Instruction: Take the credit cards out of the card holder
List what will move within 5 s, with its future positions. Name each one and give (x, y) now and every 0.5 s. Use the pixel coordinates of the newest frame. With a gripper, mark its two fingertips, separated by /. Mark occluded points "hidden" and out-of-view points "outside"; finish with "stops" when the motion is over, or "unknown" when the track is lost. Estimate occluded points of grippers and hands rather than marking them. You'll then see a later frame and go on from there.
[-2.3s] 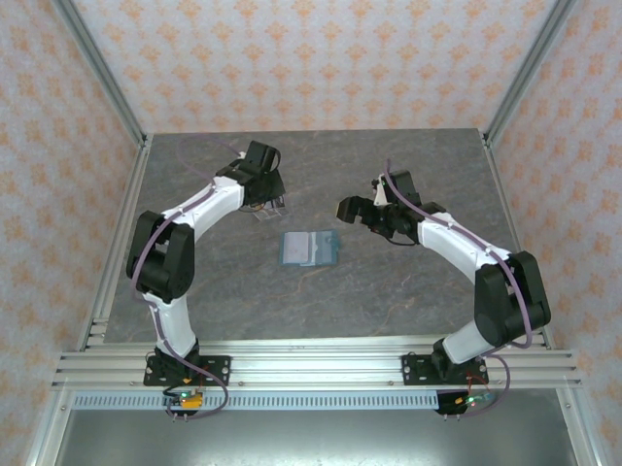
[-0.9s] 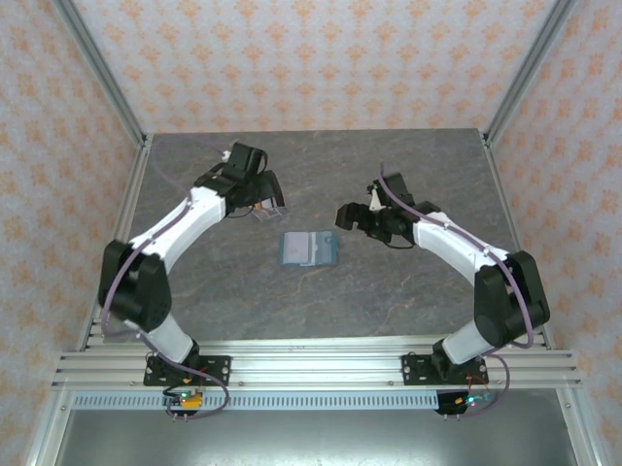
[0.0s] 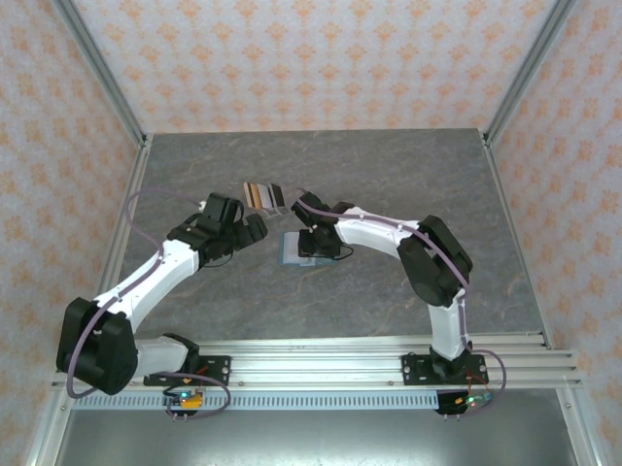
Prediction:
robot's left gripper: (228, 243)/(259, 229) (263, 249)/(279, 240) (287, 249)/(299, 244) (292, 248)/(303, 243) (302, 243)/(310, 239) (312, 237)/(323, 231) (320, 241)/(330, 236) (318, 242)/(327, 237) (284, 232)/(293, 227) (287, 245)/(292, 242) (287, 247)/(290, 245)
robot's right gripper: (306, 252)/(319, 252) (312, 254)/(323, 254) (313, 254)/(323, 254) (313, 254)/(323, 254) (317, 250)/(327, 251) (328, 235)/(338, 238) (335, 229)/(344, 232) (334, 229)/(343, 232) (309, 232)/(316, 233) (309, 240)/(313, 241) (308, 243)/(313, 244)

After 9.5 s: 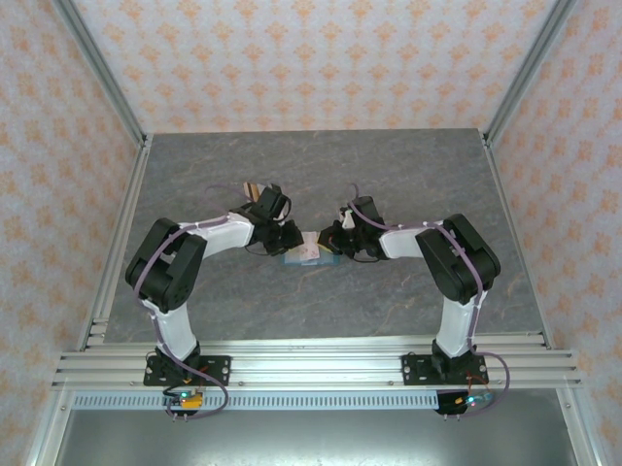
first pink credit card: (309, 246) (308, 246) (316, 244) (318, 227) (313, 201) (310, 192) (292, 195) (262, 194) stops
robot's left gripper: (297, 245)/(300, 243) (298, 245)/(301, 243) (296, 244)/(304, 241) (287, 229)/(302, 220) (291, 208)/(301, 196) (302, 198)/(306, 193) (294, 203)/(294, 203) (255, 194)/(255, 194) (260, 197)/(260, 197) stops
robot's right gripper: (317, 242)/(318, 243) (314, 242)/(317, 245) (321, 242)/(321, 242) (333, 226)/(333, 226) (323, 197)/(323, 197) (319, 191)/(319, 191) (327, 198)/(337, 210) (348, 207)/(375, 219) stops

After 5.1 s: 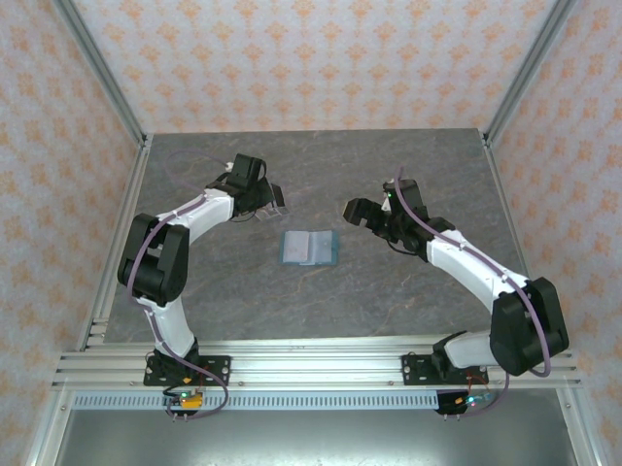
robot's left gripper: (262, 196)/(262, 196) (254, 193)/(265, 188) (216, 218)/(241, 205) (209, 251)/(240, 235) (231, 250)/(259, 236) (258, 246)/(274, 236) (270, 250)/(283, 243) (282, 249)/(291, 244) (288, 250)/(295, 245) (289, 248)/(295, 244) (293, 250)/(300, 245)
robot's right gripper: (349, 212)/(375, 223) (346, 215)/(370, 225) (309, 237)/(331, 240) (300, 247)/(318, 249) (310, 250)/(324, 252) (313, 251)/(326, 253) (306, 253)/(323, 255) (310, 253)/(323, 254) stops

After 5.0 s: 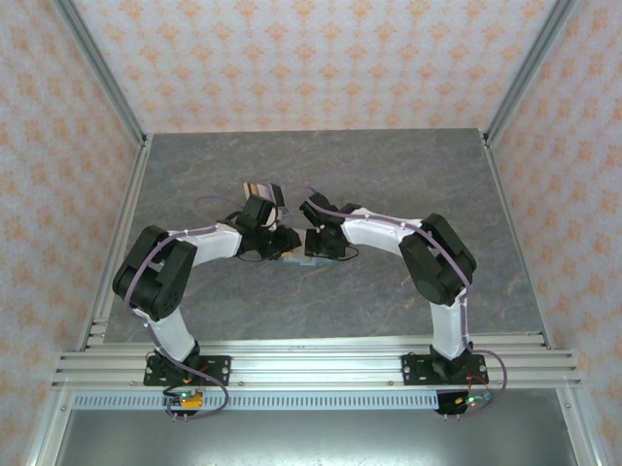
robot's left gripper: (293, 250)/(300, 246) (306, 244)/(312, 240) (324, 248)/(333, 242) (294, 229)/(306, 220) (268, 239)/(279, 231) (285, 244)/(291, 240) stops
robot's right gripper: (313, 253)/(323, 254) (321, 241)/(333, 243) (337, 225)/(355, 230) (330, 218)/(348, 224) (305, 238)/(317, 240) (306, 239)/(313, 242) (308, 243)/(312, 244) (306, 242)/(310, 243) (306, 242)/(308, 243) (312, 243)/(312, 243) (304, 239)/(309, 241)

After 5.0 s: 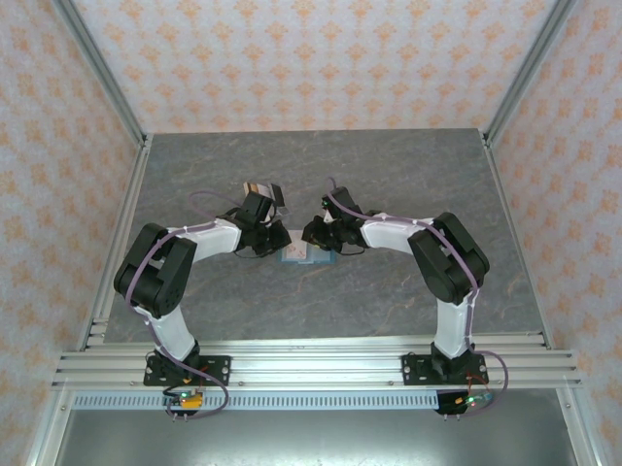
second pink credit card: (296, 245) (296, 245) (296, 244) (296, 244) (298, 244) (302, 244) (303, 244) (312, 241) (326, 232) (335, 204) (325, 190)
robot's left gripper: (285, 244)/(288, 243) (285, 244)/(288, 243) (286, 244)/(289, 243) (285, 244)/(290, 241) (287, 244)/(290, 242) (287, 246)/(290, 244) (288, 246)/(290, 245) (288, 246)/(290, 245) (287, 244)/(294, 240) (282, 229)/(298, 218) (270, 215)/(289, 198)
robot's right gripper: (304, 239)/(309, 241) (304, 240)/(308, 242) (304, 239)/(307, 241) (306, 241)/(306, 241) (308, 240)/(308, 240) (312, 241)/(312, 241) (307, 237)/(314, 242) (309, 241)/(310, 241) (339, 230)/(339, 230) (341, 197)/(341, 197) (328, 184)/(328, 184)

